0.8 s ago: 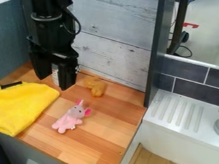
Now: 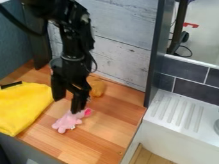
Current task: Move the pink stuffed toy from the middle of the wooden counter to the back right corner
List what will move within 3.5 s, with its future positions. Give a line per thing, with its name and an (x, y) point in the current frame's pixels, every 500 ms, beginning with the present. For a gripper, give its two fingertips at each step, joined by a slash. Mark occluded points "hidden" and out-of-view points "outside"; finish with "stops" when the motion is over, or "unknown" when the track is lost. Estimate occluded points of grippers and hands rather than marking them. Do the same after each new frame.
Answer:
pink stuffed toy: (72, 118) (72, 117) (71, 110) (97, 87) (115, 89) (125, 98) (126, 99) (127, 99)
black robot gripper: (57, 101)/(74, 113) (58, 112)/(73, 123) (59, 114)/(68, 121) (88, 91)/(96, 96) (106, 94)/(114, 98) (114, 103)/(122, 106) (104, 95)/(118, 100) (90, 84)/(111, 91)

